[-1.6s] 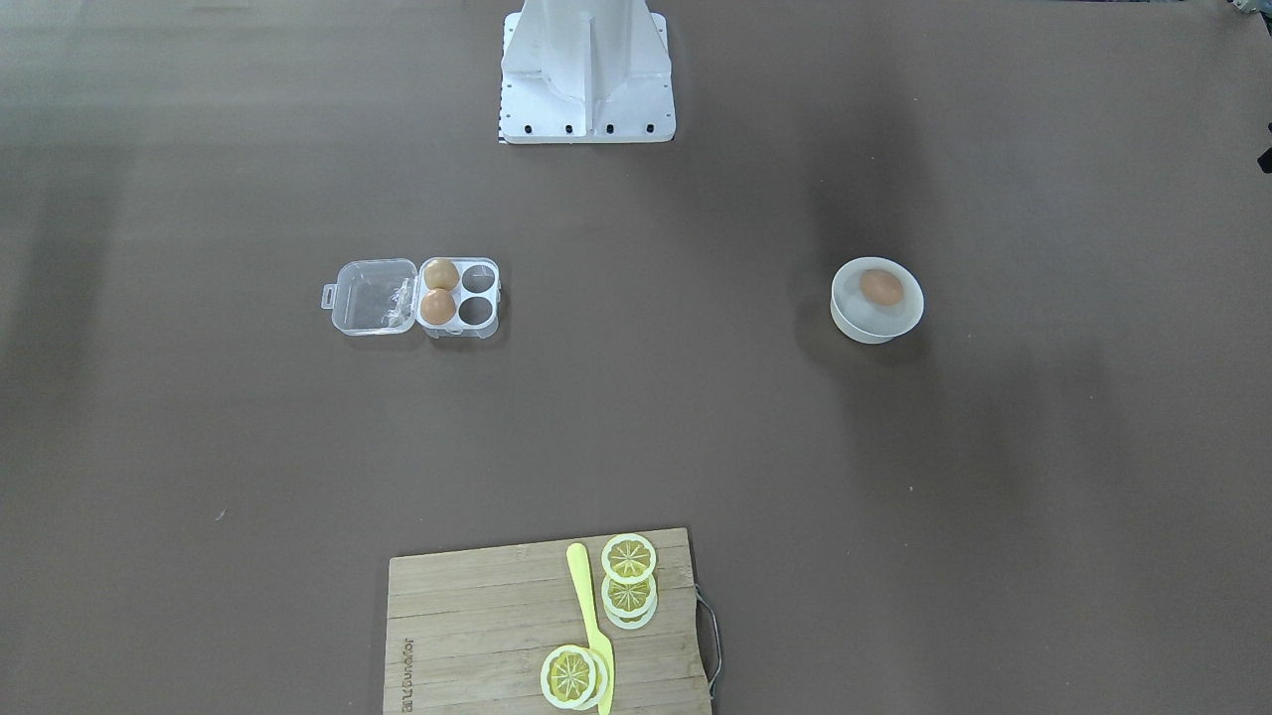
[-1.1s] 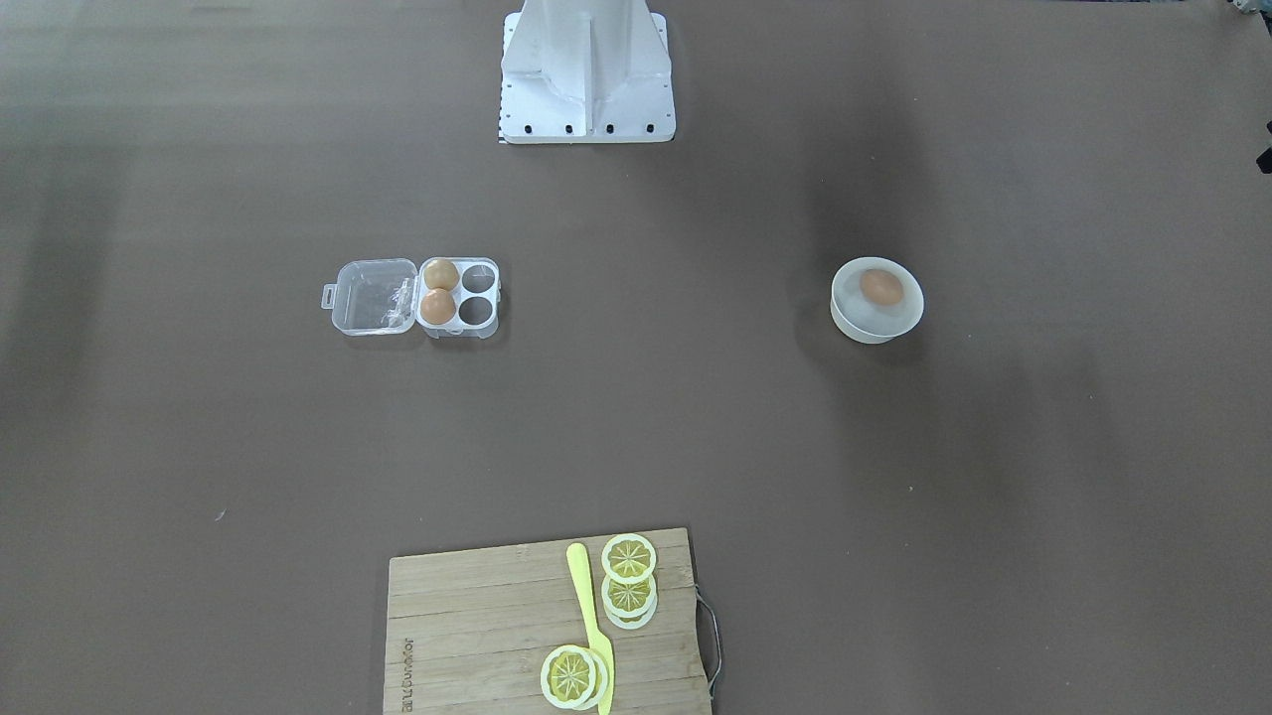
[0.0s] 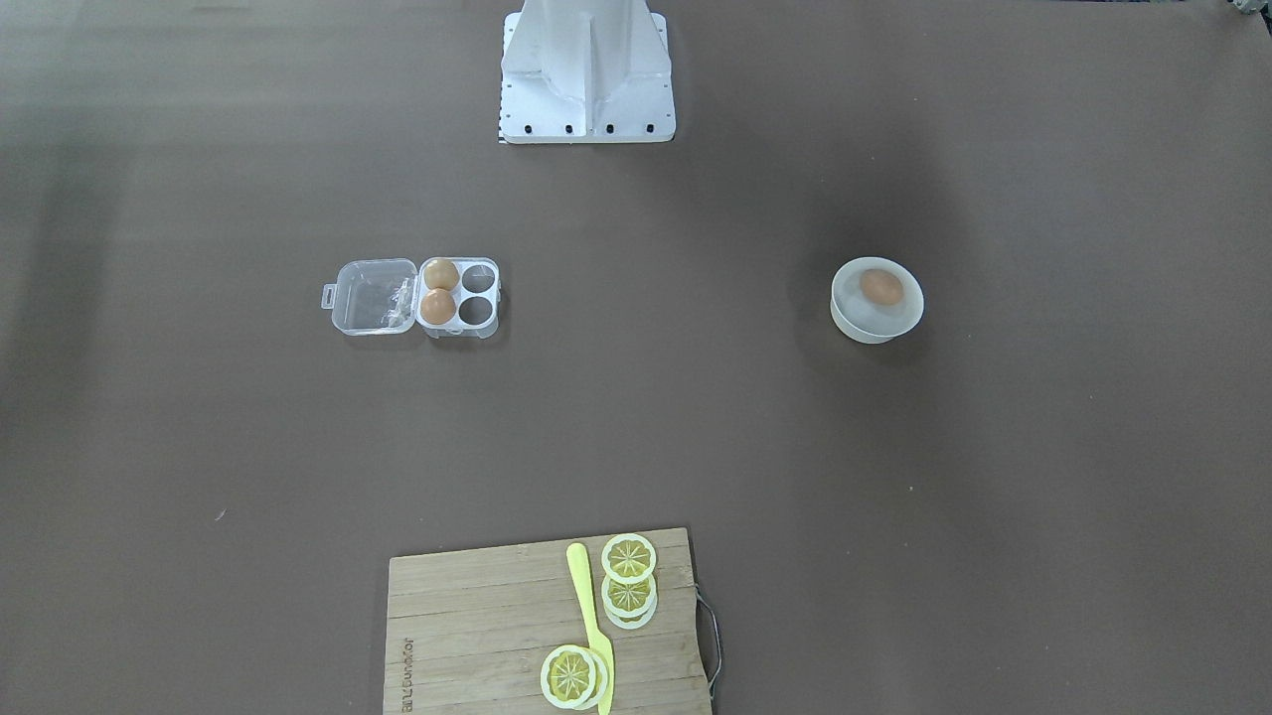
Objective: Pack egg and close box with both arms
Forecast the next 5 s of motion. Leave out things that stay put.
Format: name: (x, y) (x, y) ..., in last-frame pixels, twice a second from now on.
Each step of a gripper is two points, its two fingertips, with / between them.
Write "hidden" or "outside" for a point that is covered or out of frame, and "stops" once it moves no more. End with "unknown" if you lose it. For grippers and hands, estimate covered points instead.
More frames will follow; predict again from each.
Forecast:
robot's left gripper: outside outside/(1254, 245) (1192, 308)/(1118, 274) (1040, 289)/(977, 271) (926, 281)/(863, 275) (906, 287)/(856, 286) stops
robot's right gripper: outside outside outside (24, 269)/outside (86, 272)/(8, 261) stops

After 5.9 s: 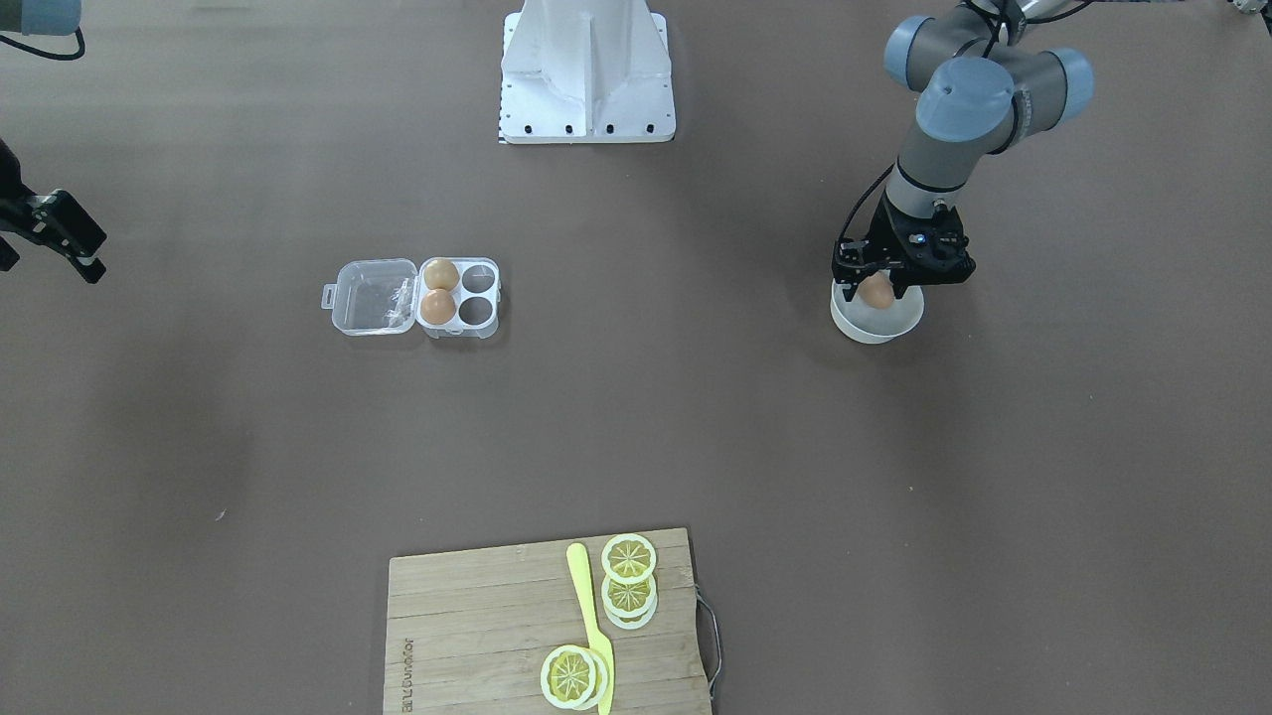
brown egg: (877, 290) (873, 292) (871, 292) (865, 283) (857, 271) (775, 264) (684, 256) (593, 249) (547, 255) (506, 262) (466, 269)
robot's left gripper: (894, 294)/(848, 296) (889, 291)/(844, 293) (883, 294)/(850, 295) (878, 292)/(847, 293) (870, 275)/(837, 274) (807, 287)/(774, 280) (685, 287)/(655, 271) (604, 265)/(577, 239) (537, 279)/(515, 249) (487, 272)/(467, 241) (471, 287)/(453, 257)
robot's right gripper: (96, 277)/(16, 265) (96, 277)/(17, 265) (97, 277)/(18, 265) (98, 277)/(19, 265) (99, 276)/(20, 265) (104, 276)/(24, 267) (110, 278)/(30, 269) (114, 277)/(33, 270) (118, 278)/(38, 271) (129, 290)/(49, 283) (141, 298)/(63, 291)

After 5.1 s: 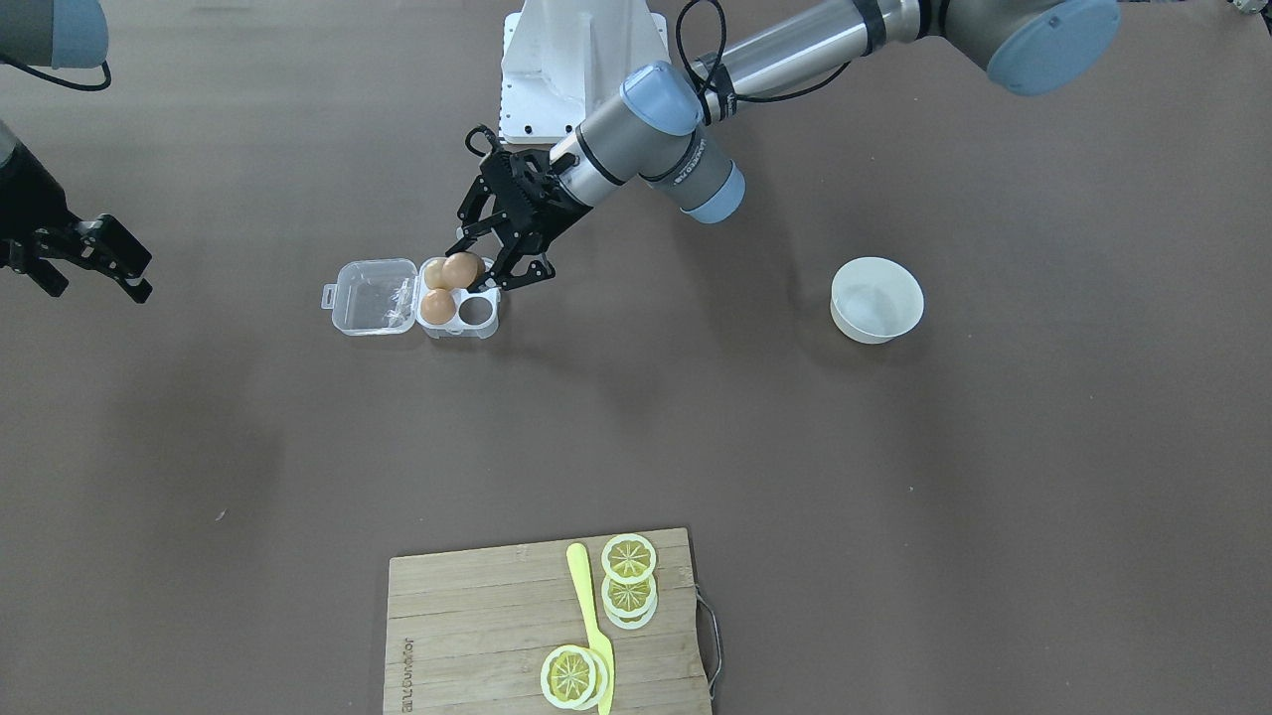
robot's left gripper: (471, 289)/(453, 258) (483, 297)/(465, 267) (485, 288)/(468, 259) (482, 278)/(465, 250) (480, 278)/(463, 249) (482, 279)/(459, 244) (490, 280)/(453, 224) (494, 280)/(456, 227) (495, 282)/(458, 230) (495, 284)/(458, 235) (490, 281)/(475, 260)
robot's right gripper: (143, 297)/(65, 290) (155, 288)/(79, 283) (167, 281)/(95, 276) (186, 277)/(116, 270) (201, 276)/(130, 270) (205, 275)/(135, 269) stops

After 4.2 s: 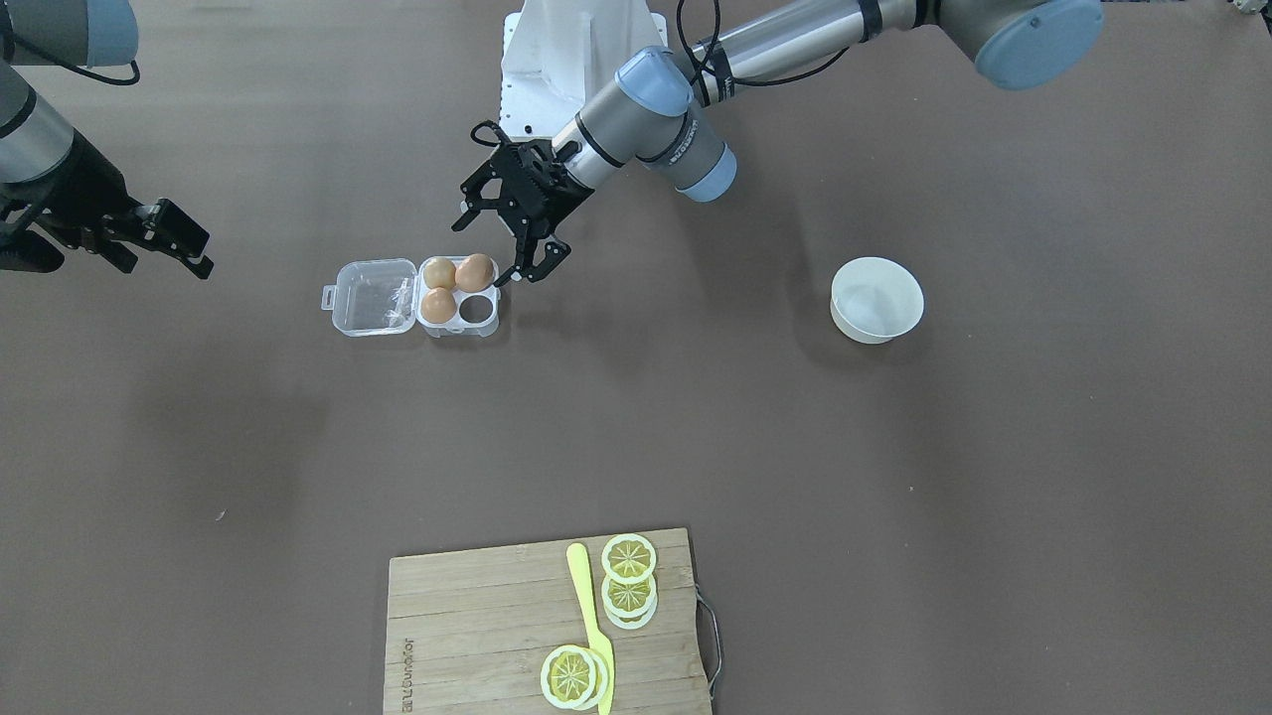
robot's left gripper: (496, 283)/(458, 232) (492, 282)/(457, 236) (503, 287)/(503, 286) (528, 300)/(528, 300) (514, 289)/(514, 289) stops
robot's right gripper: (207, 272)/(136, 267) (209, 270)/(139, 265) (212, 269)/(143, 266) (221, 268)/(156, 271) (227, 278)/(173, 283) (245, 274)/(196, 280) (263, 279)/(216, 286) (287, 288)/(250, 298) (312, 290)/(285, 299) (335, 291)/(317, 297) (337, 291)/(325, 296)

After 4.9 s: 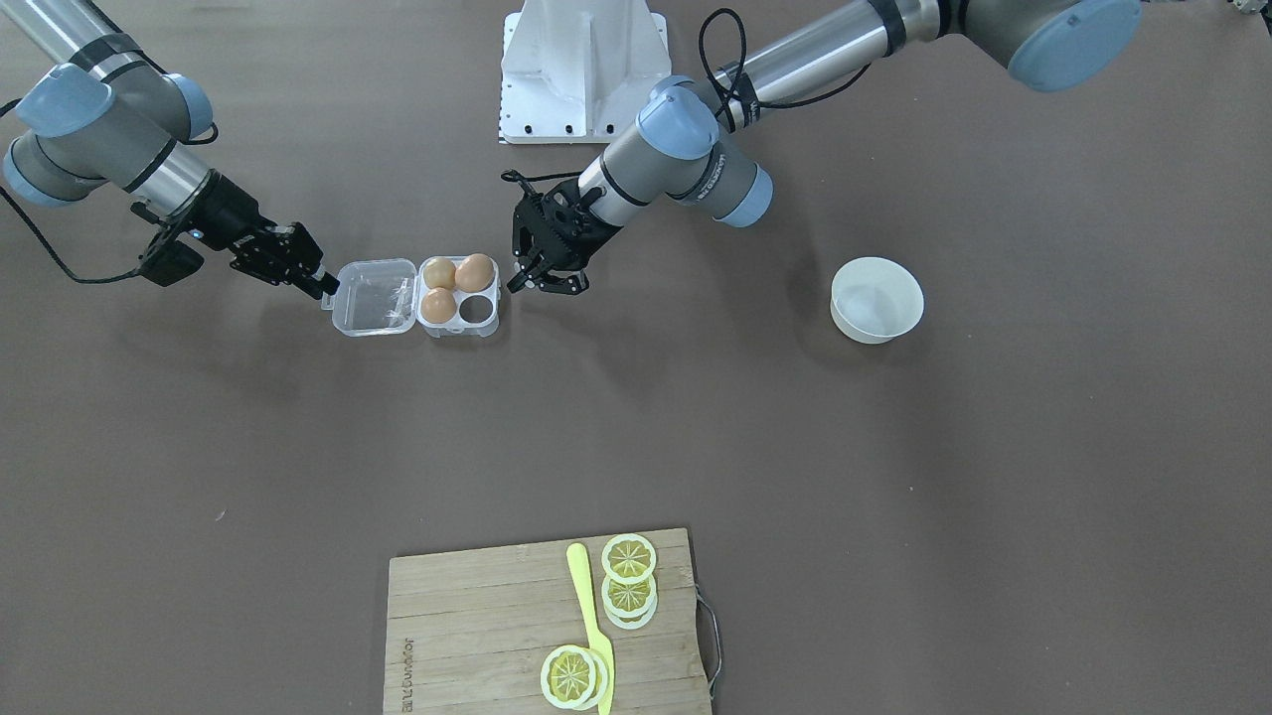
robot's right gripper: (337, 292)/(324, 296) (330, 289)/(330, 290) (328, 288)/(328, 288) (320, 286)/(319, 287) (317, 279)/(317, 280) (318, 276)/(317, 276) (319, 269)/(318, 270) (317, 263)/(316, 263) (320, 261)/(320, 262) (329, 261)/(329, 261) (341, 265)/(340, 265)

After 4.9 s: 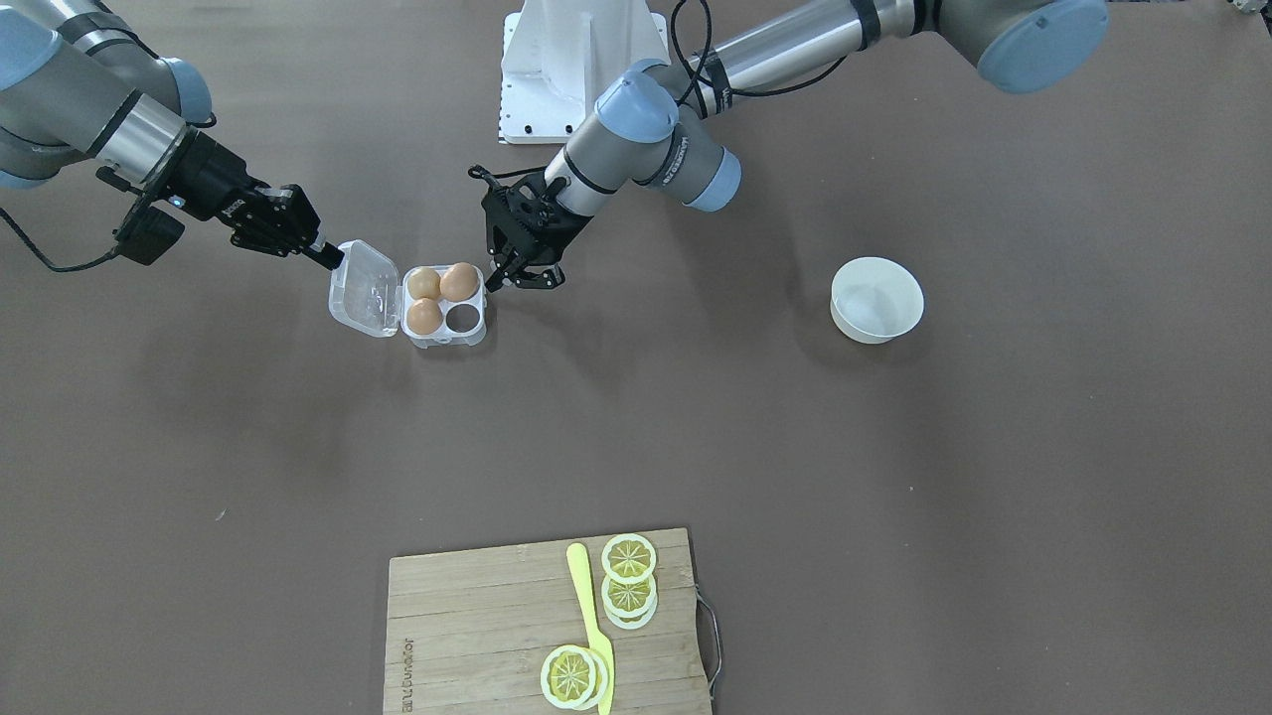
clear plastic egg box: (407, 298) (408, 299) (410, 300) (414, 302) (418, 304) (422, 307) (425, 310) (429, 311) stops
robot's right gripper: (340, 265)/(339, 265) (345, 264)/(344, 265) (349, 260)/(348, 261) (353, 261)/(353, 262) (367, 265)/(366, 265) (385, 263)/(378, 266) (403, 259)/(387, 267) (415, 260)/(399, 267) (431, 262)/(414, 269) (456, 267)/(439, 274) (464, 258)/(446, 265)

